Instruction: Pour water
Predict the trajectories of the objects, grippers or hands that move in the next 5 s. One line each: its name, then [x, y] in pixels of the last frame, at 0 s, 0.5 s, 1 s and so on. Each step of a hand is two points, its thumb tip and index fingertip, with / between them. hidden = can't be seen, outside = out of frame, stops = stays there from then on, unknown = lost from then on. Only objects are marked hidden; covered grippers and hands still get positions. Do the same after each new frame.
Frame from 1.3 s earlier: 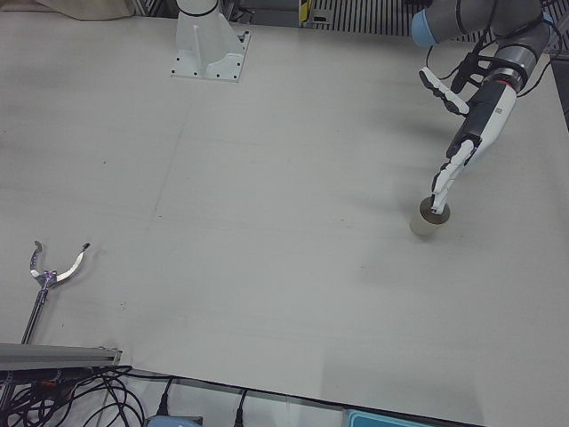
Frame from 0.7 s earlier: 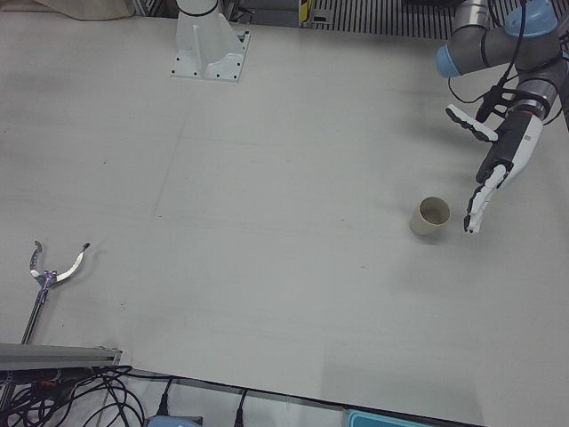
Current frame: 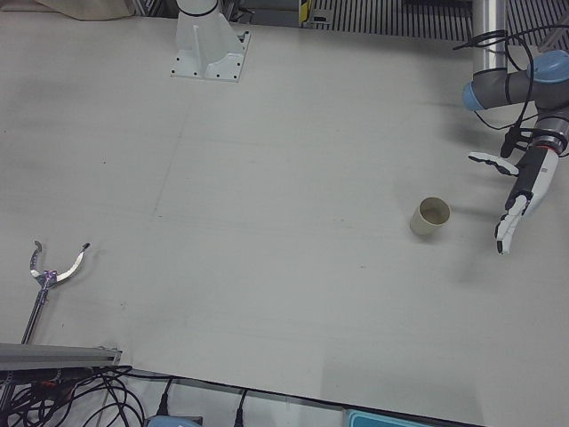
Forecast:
right robot hand: [470, 156]/[503, 252] [463, 160]/[490, 250] [456, 165]/[476, 248] [451, 169]/[467, 248] [450, 174]/[470, 249] [449, 177]/[471, 250] [448, 180]/[471, 251] [447, 183]/[471, 252] [440, 186]/[463, 253] [432, 188]/[450, 253] [423, 190]/[438, 253]

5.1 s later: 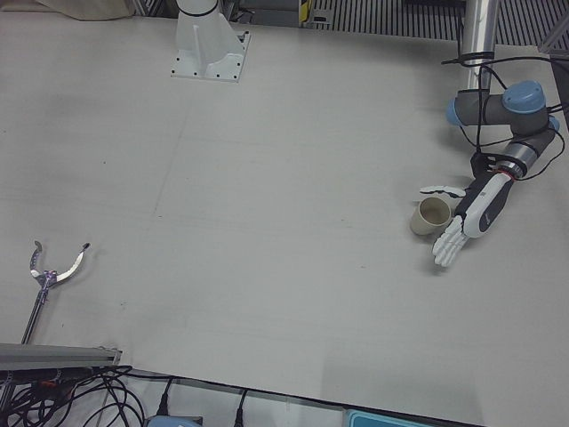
beige cup: [429, 216] [433, 214] [437, 212] [441, 209] [442, 207] [442, 203] [441, 199] [441, 195] [444, 191] [446, 189] [448, 187]
right robot hand: [421, 190]/[435, 253] [422, 195]/[431, 241] [423, 200]/[427, 229] [426, 203]/[426, 220] [430, 201]/[426, 217] [428, 198]/[424, 213] [425, 196]/[422, 210] [425, 192]/[423, 207] [428, 189]/[426, 203] [429, 186]/[428, 200] [430, 184]/[430, 198]

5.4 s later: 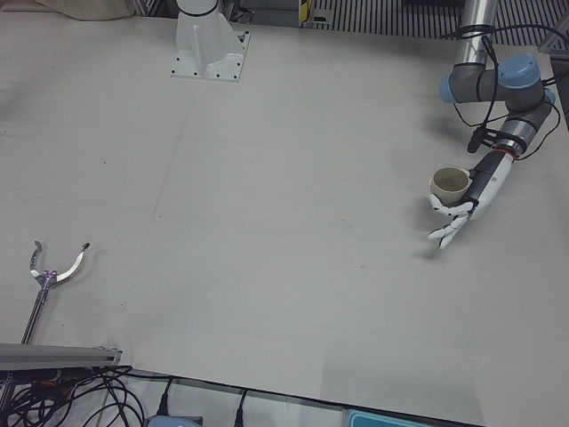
beige cup: [449, 186] [456, 180] [455, 177] [429, 175] [328, 167] [221, 156] [159, 137] [127, 139] [163, 161] [231, 175] [299, 189]
pale yellow paper cup: hidden hidden hidden hidden hidden hidden hidden [43, 101] [59, 114] hidden hidden
right robot hand: [430, 182]/[431, 196] [438, 177]/[438, 189] [438, 174]/[438, 186] [413, 172]/[410, 184] [317, 161]/[309, 175] [215, 148]/[202, 164] [155, 130]/[140, 148] [126, 132]/[110, 152] [161, 154]/[146, 174] [226, 165]/[212, 187] [291, 177]/[277, 199]
left robot hand: outside outside outside outside outside outside outside [65, 105]/[51, 103] [78, 117]/[68, 116] outside outside

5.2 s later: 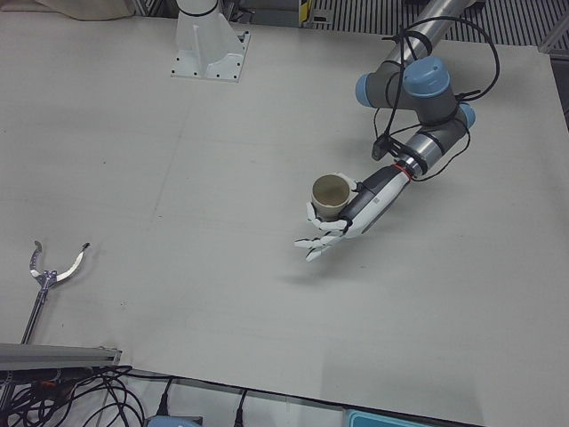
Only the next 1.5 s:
beige cup: [331, 196] [358, 204] [386, 213] [405, 219]
right robot hand: [322, 182]/[309, 205] [348, 191]/[337, 214] [374, 200]/[365, 223] [392, 206]/[384, 230]

